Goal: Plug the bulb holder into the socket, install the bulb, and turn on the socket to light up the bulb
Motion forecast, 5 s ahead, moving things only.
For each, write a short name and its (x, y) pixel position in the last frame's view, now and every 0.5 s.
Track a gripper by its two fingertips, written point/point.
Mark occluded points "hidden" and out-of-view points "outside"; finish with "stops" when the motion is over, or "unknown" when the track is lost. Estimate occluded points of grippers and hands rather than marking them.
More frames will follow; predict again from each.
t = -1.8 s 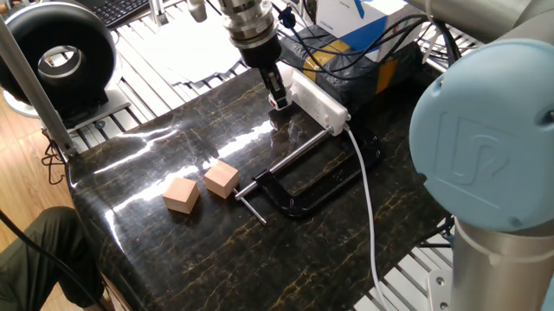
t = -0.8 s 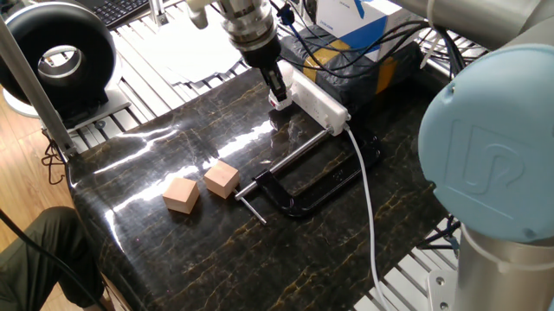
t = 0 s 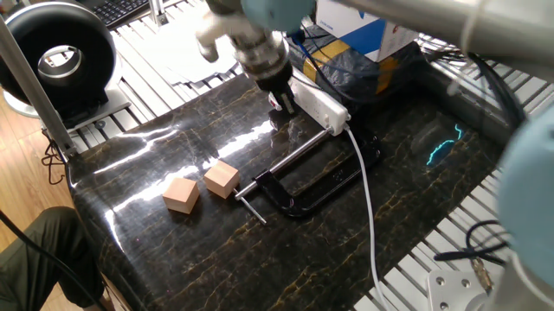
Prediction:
gripper: (294, 115)/(294, 115) (302, 122)/(301, 122) (305, 128)/(305, 127) (309, 130)/(309, 130) (315, 126)/(315, 125) (317, 124)/(317, 124) (319, 124)/(319, 123) (321, 125)/(321, 124) (324, 126)/(324, 126) (326, 126)/(326, 125) (321, 130)/(321, 129)

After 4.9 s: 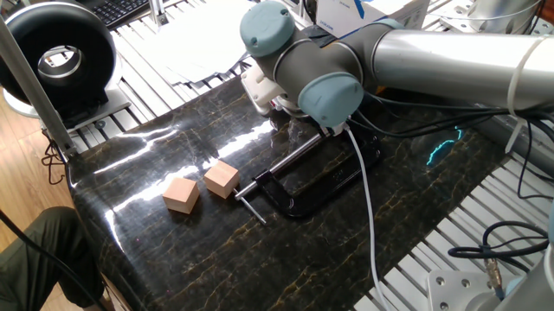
gripper: (322, 130)/(321, 129) (321, 126)/(321, 125) (324, 126)/(323, 126) (325, 125)/(324, 125) (324, 125)/(324, 125) (321, 125)/(321, 125) (322, 123)/(322, 123) (323, 121)/(323, 121) (326, 119)/(326, 119) (330, 118)/(330, 118) (333, 116)/(333, 115)

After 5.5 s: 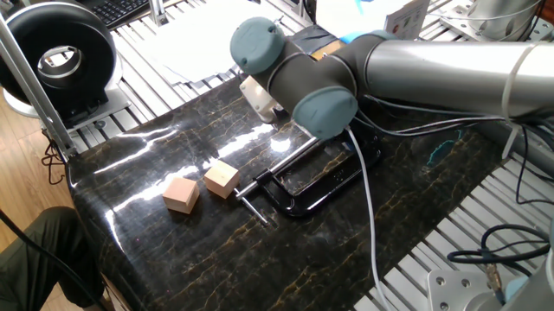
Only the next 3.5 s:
gripper: (331, 117)/(330, 117) (321, 121)/(321, 121) (318, 127)/(318, 126) (315, 99)/(316, 99) (305, 81)/(305, 80) (295, 70)/(295, 69) (311, 70)/(311, 70) (324, 71)/(325, 71)

